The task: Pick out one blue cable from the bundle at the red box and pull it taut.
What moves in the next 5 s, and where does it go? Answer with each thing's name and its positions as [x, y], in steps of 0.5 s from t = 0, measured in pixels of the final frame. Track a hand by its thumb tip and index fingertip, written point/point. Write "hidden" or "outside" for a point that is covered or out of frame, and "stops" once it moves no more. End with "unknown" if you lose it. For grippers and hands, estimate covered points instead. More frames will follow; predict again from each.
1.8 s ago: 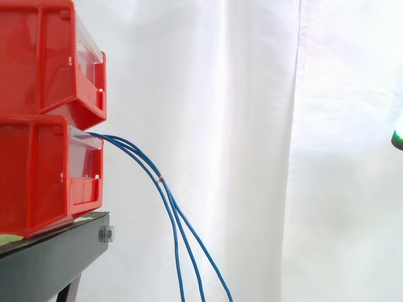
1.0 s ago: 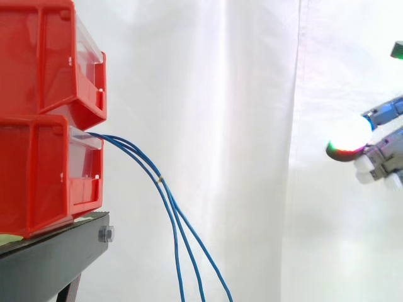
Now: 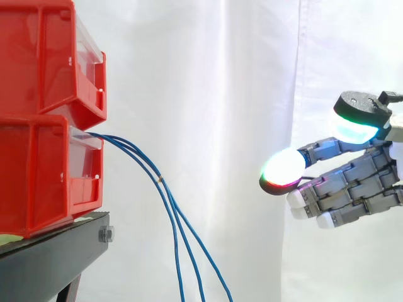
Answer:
blue cable: [174, 200] [174, 200] [174, 200] [174, 200] [174, 200] [174, 200] [174, 200] [174, 200] [174, 200] [181, 199] [192, 195]
blue cable: [170, 199] [170, 199] [170, 199] [170, 199] [170, 199] [170, 199] [170, 199] [170, 199] [170, 199] [177, 197] [188, 193]
blue cable: [164, 200] [164, 200] [164, 200] [164, 200] [164, 200] [164, 200] [164, 200] [164, 200] [164, 200] [173, 196] [185, 191]
small yellow band: [160, 179] [160, 179] [160, 179] [160, 179] [160, 179] [160, 179] [160, 179] [160, 179] [160, 179] [167, 178] [179, 177]
five-fingered robot hand: [340, 127]/[271, 174] [318, 148]/[250, 190] [300, 163]/[234, 201] [295, 160]/[228, 200] [270, 182]/[207, 221] [245, 175]/[180, 217] [241, 169]/[170, 215] [222, 191]/[145, 238] [215, 164]/[131, 217] [214, 161]/[137, 212] [212, 160]/[148, 205]

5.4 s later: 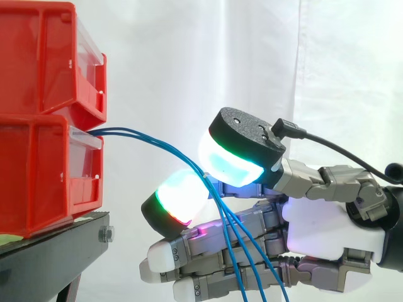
blue cable: [210, 184] [213, 184] [215, 181] [218, 180] [217, 179] [215, 180] [213, 179] [219, 179] [212, 179] [214, 176] [213, 172]
blue cable: [208, 184] [210, 182] [213, 180] [215, 179] [215, 178] [213, 180] [210, 179] [215, 179] [210, 181] [211, 177] [211, 173]
blue cable: [207, 182] [208, 181] [211, 179] [213, 177] [213, 177] [210, 179] [201, 184] [200, 183] [193, 188] [196, 185] [197, 180]
five-fingered robot hand: [209, 160]/[173, 194] [204, 167]/[179, 191] [209, 138]/[180, 187] [202, 149]/[180, 184] [198, 146]/[177, 181] [198, 152]/[176, 182] [202, 168]/[176, 181] [205, 153]/[176, 181] [202, 130]/[171, 180] [197, 146]/[173, 177] [197, 150]/[173, 170]

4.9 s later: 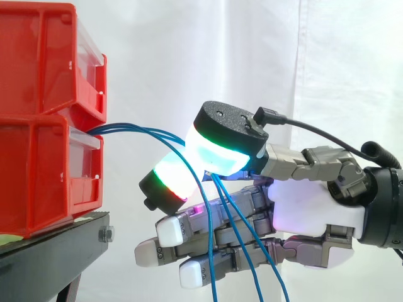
blue cable: [213, 172] [215, 172] [217, 172] [219, 172] [218, 171] [214, 173] [210, 176] stops
blue cable: [210, 173] [212, 172] [214, 172] [216, 171] [215, 172] [212, 174] [207, 177] stops
blue cable: [196, 181] [198, 180] [199, 179] [199, 178] [199, 179] [195, 181] [181, 185] [173, 188] [174, 188] [175, 188] [165, 194]
small yellow band: [209, 174] [211, 172] [212, 171] [213, 169] [213, 168] [211, 173] [209, 181] [207, 186] stops
five-fingered robot hand: [197, 151]/[173, 171] [196, 145]/[173, 169] [194, 138]/[173, 168] [194, 133]/[173, 167] [194, 131]/[173, 166] [195, 137]/[173, 167] [199, 147]/[174, 167] [201, 154]/[175, 167] [201, 158]/[175, 168] [200, 156]/[176, 168] [198, 151]/[176, 168]

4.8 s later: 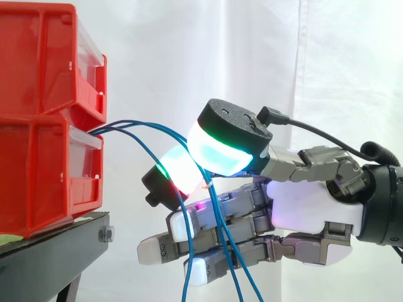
blue cable: [208, 176] [207, 176] [208, 176] [219, 171] [216, 172] [214, 174] [212, 175] [213, 178] [206, 184] [207, 185] [209, 183]
blue cable: [205, 177] [205, 177] [205, 177] [211, 171] [211, 174] [196, 184] [181, 194] [170, 201] [166, 203] stops
blue cable: [176, 189] [149, 203] [150, 201] [152, 200] [152, 200] [151, 200] [150, 201] [146, 203] stops
small yellow band: [208, 185] [208, 187] [208, 185] [213, 176] [213, 181] [203, 202] [194, 221] [183, 236] [183, 245] [184, 246] [181, 246]
five-fingered robot hand: [199, 151]/[176, 168] [198, 151]/[176, 168] [198, 148]/[176, 168] [192, 126]/[174, 161] [193, 131]/[176, 164] [200, 157]/[177, 166] [205, 170]/[177, 169] [203, 134]/[174, 171] [199, 119]/[167, 178] [192, 139]/[169, 178] [191, 143]/[170, 175]

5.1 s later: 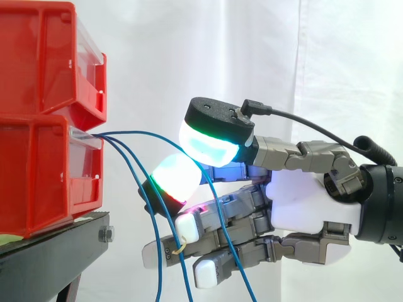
blue cable: [210, 182] [216, 180] [223, 178] [230, 176] [243, 170] [253, 165] [255, 161] [255, 162] [254, 166] [244, 187] [247, 161]
blue cable: [164, 204] [165, 204] [166, 204] [167, 203] [172, 201] [176, 199] [172, 201] [171, 201] [171, 201] [178, 198] [212, 179]
blue cable: [147, 204] [150, 203] [152, 202] [154, 201] [152, 200] [150, 199] [149, 200] [149, 201] [149, 201] [152, 199] [183, 180]
small yellow band: [180, 247] [186, 256] [191, 265] [197, 274] [205, 283] [211, 290] [207, 287] [206, 286] [206, 286] [219, 294] hidden
five-fingered robot hand: [191, 143]/[171, 175] [202, 149]/[185, 180] [213, 154]/[199, 184] [224, 160]/[213, 189] [240, 157]/[232, 186] [251, 153]/[244, 182] [242, 142]/[232, 170] [239, 142]/[229, 168] [241, 148]/[230, 174] [254, 181]/[247, 210] [337, 169]/[329, 193]

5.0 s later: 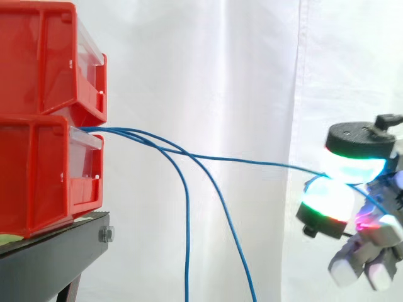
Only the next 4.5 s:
blue cable: [247, 161] [251, 133] [253, 134] [251, 136] stops
blue cable: [212, 179] [198, 182] [196, 183] stops
five-fingered robot hand: [337, 169]/[329, 193] [339, 127]/[326, 155] [340, 133]/[326, 159] stops

